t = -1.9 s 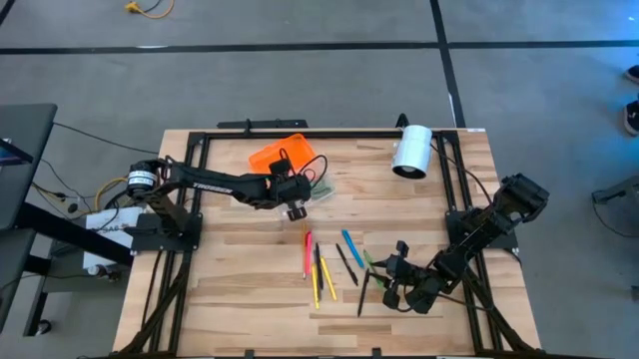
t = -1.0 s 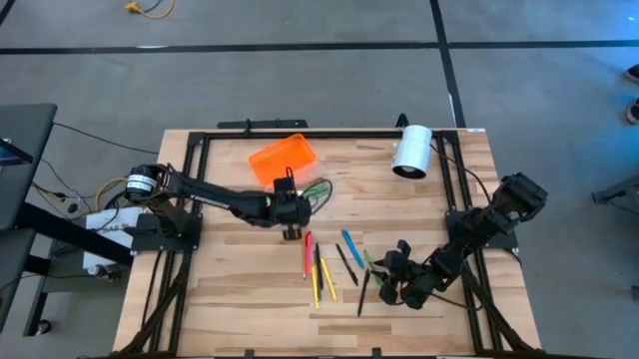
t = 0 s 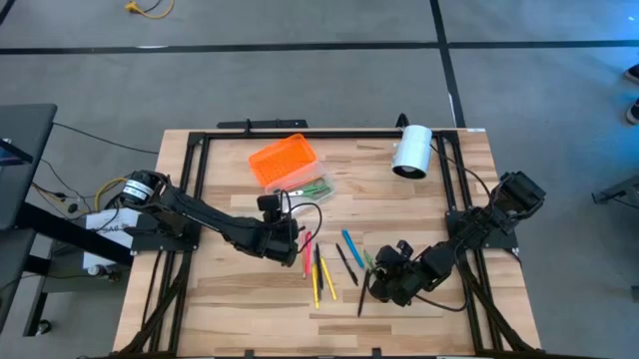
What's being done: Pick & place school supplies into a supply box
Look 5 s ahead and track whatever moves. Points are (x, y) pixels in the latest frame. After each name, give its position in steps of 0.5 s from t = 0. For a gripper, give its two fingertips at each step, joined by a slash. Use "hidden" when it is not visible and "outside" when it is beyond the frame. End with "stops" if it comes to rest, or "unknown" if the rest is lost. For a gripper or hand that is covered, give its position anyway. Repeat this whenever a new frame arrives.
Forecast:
green pen: (373, 269) (373, 269) (374, 269) (375, 267) (376, 265) (376, 264) hidden hidden hidden (377, 223) (356, 208)
robot's left gripper: (286, 213)/(287, 218) (285, 214)/(286, 219) (282, 213)/(283, 218) (274, 217)/(275, 222) (264, 220)/(266, 225) (264, 226)/(266, 231) (263, 232)/(265, 237) (263, 233)/(265, 238) (263, 233)/(265, 238) (263, 233)/(265, 238) (256, 230)/(259, 235)
robot's right gripper: (372, 272)/(376, 265) (371, 273)/(375, 266) (379, 272)/(382, 267) (380, 267)/(381, 263) (382, 260)/(383, 256) (383, 256)/(384, 252) (382, 250)/(382, 249) (381, 239)/(381, 239) (382, 230)/(382, 230) (380, 225)/(380, 224) (364, 216)/(364, 216)

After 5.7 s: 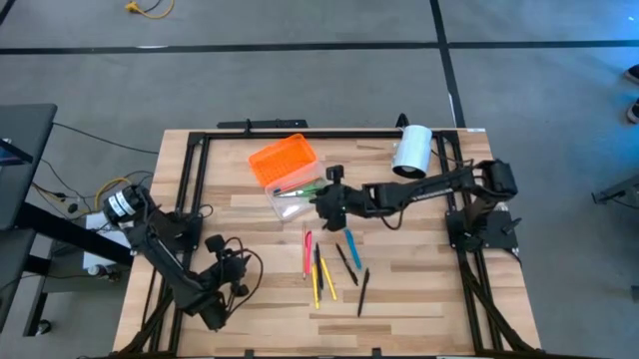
green pen: (326, 187) (309, 187) (312, 197) stops
robot's left gripper: (248, 248)/(250, 253) (248, 249)/(251, 254) (248, 249)/(251, 254) (255, 252)/(257, 257) (287, 251)/(288, 256) (305, 238)/(305, 243) (310, 237)/(309, 243) (309, 240)/(309, 245) (299, 247)/(299, 252) (266, 259)/(265, 264) (239, 302)/(238, 308)
robot's right gripper: (317, 193)/(316, 192) (306, 189)/(306, 188) (308, 189)/(307, 184) (309, 202)/(308, 193) (332, 232)/(332, 224) (358, 252)/(360, 245) (371, 261)/(374, 253) (371, 259)/(375, 251) (371, 258)/(374, 251) (370, 256)/(373, 249) (365, 246)/(369, 240)

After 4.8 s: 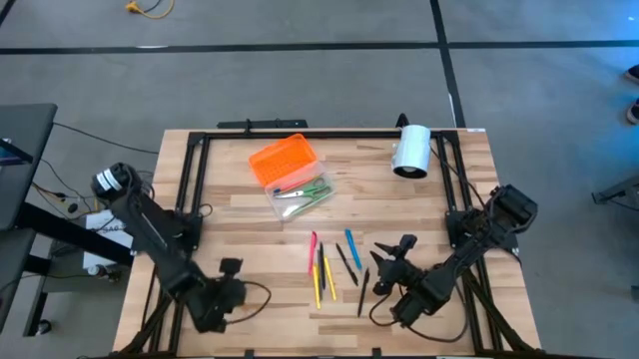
robot's left gripper: (246, 296)/(244, 302) (235, 315)/(234, 321) (233, 307)/(232, 313) (237, 302)/(236, 306) (239, 300)/(239, 302) (245, 278)/(245, 278) (256, 265)/(256, 265) (269, 244)/(269, 244) (287, 226)/(287, 226) (299, 200)/(300, 201) (312, 176)/(312, 177)
robot's right gripper: (371, 250)/(374, 243) (357, 247)/(361, 240) stops

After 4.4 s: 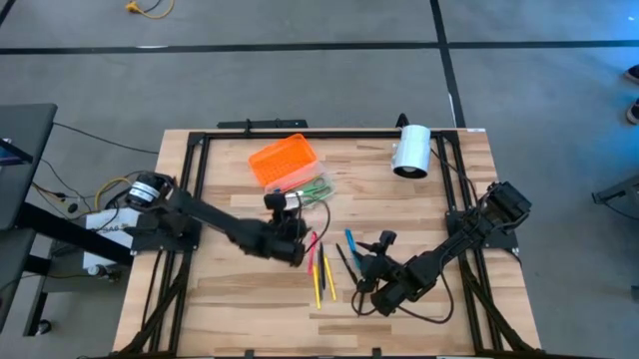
robot's left gripper: (296, 208)/(296, 208) (313, 180)/(313, 180) (311, 174)/(312, 175) (309, 174)/(310, 177) (297, 193)/(298, 196) (310, 195)/(310, 197) (312, 177)/(313, 179) (314, 177)/(315, 182) (313, 174)/(315, 181) (314, 170)/(315, 177) (307, 168)/(309, 175)
robot's right gripper: (353, 250)/(357, 243) (354, 250)/(357, 243) (355, 249)/(358, 242) (355, 249)/(358, 242) (350, 248)/(353, 241) (347, 236)/(350, 229) (351, 245)/(354, 238) stops

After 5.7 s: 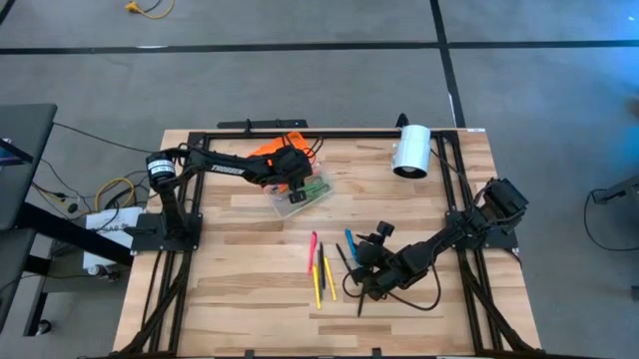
green pen: (310, 200) (306, 201) (304, 203) (303, 203) (302, 203) (302, 203) (303, 203) (300, 204) (295, 207) (294, 208) (288, 210)
green-handled scissors: (303, 190) (299, 191) (299, 194) (299, 194) (298, 194) (298, 194) (298, 194) (296, 196) (292, 198) (291, 199) (286, 202)
robot's left gripper: (302, 171)/(304, 176) (302, 175)/(302, 176) (304, 179)/(304, 181) (303, 178)/(304, 179) (300, 181)/(300, 182) (299, 186)/(299, 187) (305, 177)/(305, 178) (293, 190)/(293, 190) (301, 186)/(303, 192) (300, 186)/(302, 195) (295, 187)/(295, 198)

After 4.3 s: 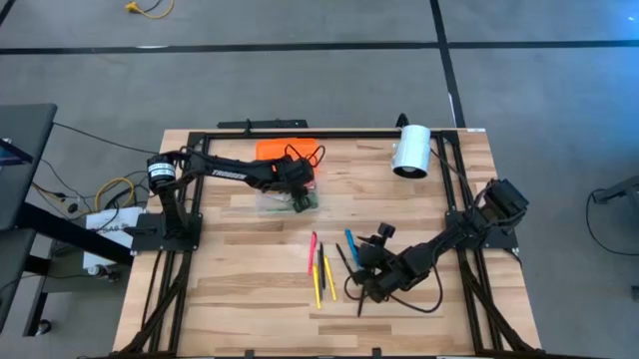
clear supply box with orange lid: (287, 176) (283, 176) (280, 179) (280, 180) (281, 181) (282, 185) (284, 192) (285, 193) (285, 198) stops
green pen: (296, 207) (291, 209) (285, 212) (285, 213) (286, 213) (291, 216) (299, 221) (301, 221) (305, 226) stops
orange pencil: hidden hidden hidden (284, 192) (284, 193) hidden hidden (290, 203) hidden (291, 211) (291, 211)
green-handled scissors: (293, 198) (288, 201) (283, 204) (283, 205) (284, 205) (288, 208) (295, 213) (297, 214) (300, 218) stops
robot's left gripper: (303, 182)/(306, 189) (297, 187)/(297, 198) (295, 184)/(295, 196) (267, 188)/(266, 200) (259, 197)/(259, 209) (275, 209)/(274, 221) (293, 215)/(292, 227) (286, 198)/(285, 211) (292, 218)/(291, 230) (298, 212)/(297, 225) (274, 200)/(274, 214)

